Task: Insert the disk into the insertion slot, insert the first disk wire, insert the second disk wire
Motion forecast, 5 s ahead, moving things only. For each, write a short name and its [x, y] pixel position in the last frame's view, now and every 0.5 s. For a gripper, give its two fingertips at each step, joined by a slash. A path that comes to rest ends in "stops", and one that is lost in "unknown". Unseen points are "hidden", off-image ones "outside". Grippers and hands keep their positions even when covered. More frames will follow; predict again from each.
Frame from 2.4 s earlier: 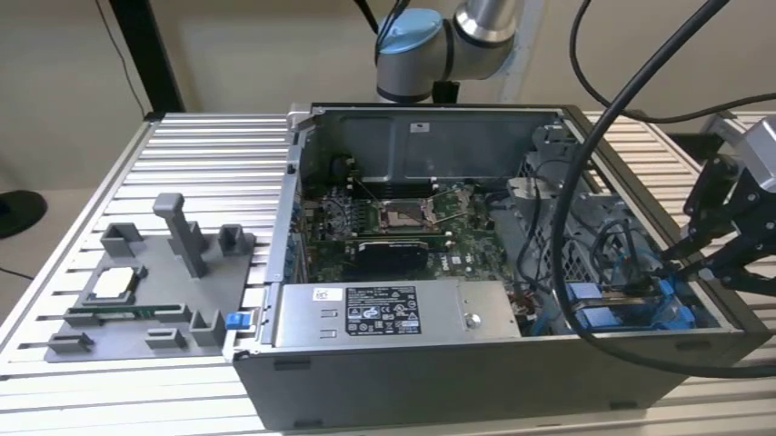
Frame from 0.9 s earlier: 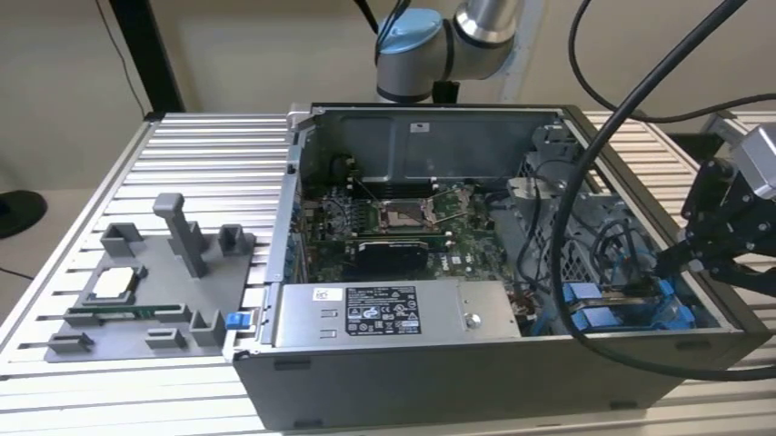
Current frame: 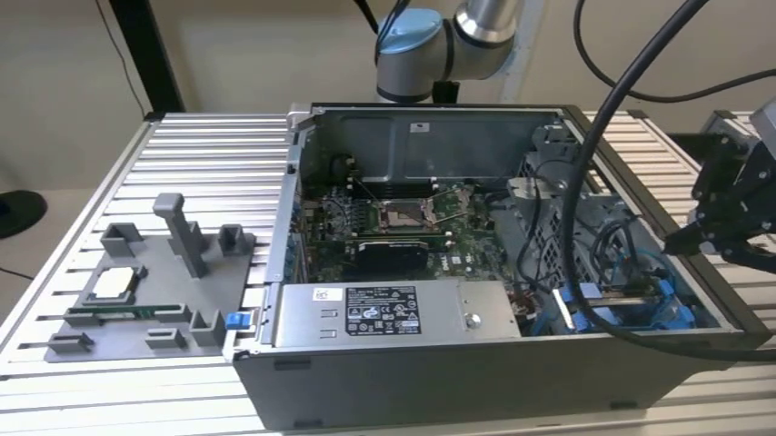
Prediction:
black disk wire with connector: [626, 236] [629, 231] [631, 227] [632, 223] [633, 219] [632, 216] [629, 214] [624, 214] [620, 215] stops
gripper: [682, 245]/[682, 245] [687, 235]/[687, 235] [690, 227]/[690, 227] [693, 219]/[693, 219] [695, 212]/[695, 212] [693, 208]/[693, 208] [688, 206]/[688, 206] [678, 207]/[678, 207] [669, 208]/[669, 208] [665, 211]/[665, 211] [665, 215]/[665, 215]

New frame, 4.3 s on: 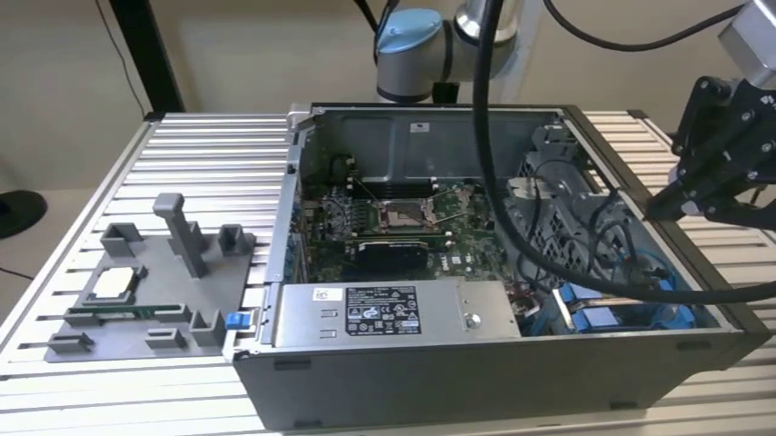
black disk wire with connector: [618, 216] [618, 218] [618, 220] [620, 223] [622, 225] [624, 227] [624, 228] [624, 229] [624, 230] [621, 234] [617, 238]
gripper: [666, 210]/[666, 210] [665, 213]/[665, 213] [667, 217]/[667, 217] [673, 221]/[673, 221] [675, 224]/[675, 224] [676, 229]/[676, 229] [676, 232]/[676, 232] [676, 232]/[676, 232] [675, 235]/[675, 235] [667, 239]/[667, 239] [658, 242]/[658, 242]

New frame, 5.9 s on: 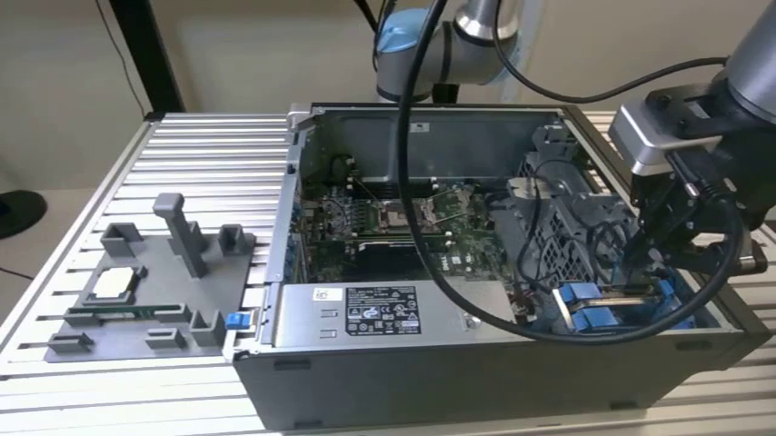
gripper: [644, 253]/[644, 253] [639, 258]/[639, 258] [637, 260]/[637, 260] [635, 266]/[635, 266] [633, 270]/[633, 270] stops

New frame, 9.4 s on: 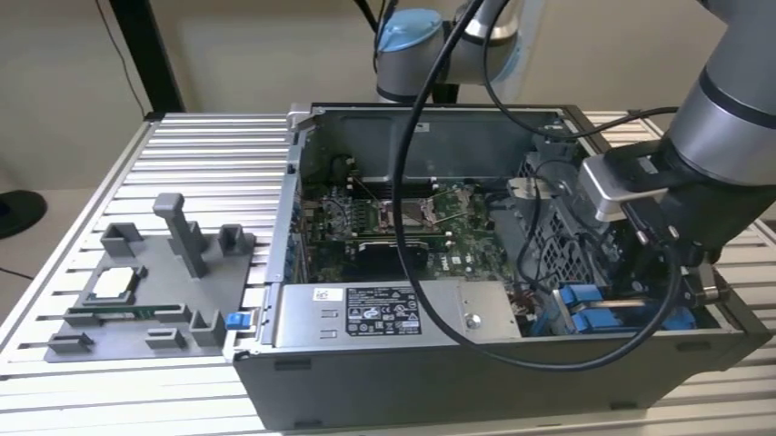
gripper: [613, 244]/[658, 318] [613, 244]/[658, 319] [614, 243]/[659, 318] [617, 237]/[664, 312] [623, 229]/[671, 305] [629, 219]/[680, 295] [636, 208]/[689, 285] [643, 197]/[700, 274] [647, 191]/[704, 269] [638, 193]/[693, 271] [629, 193]/[681, 271]

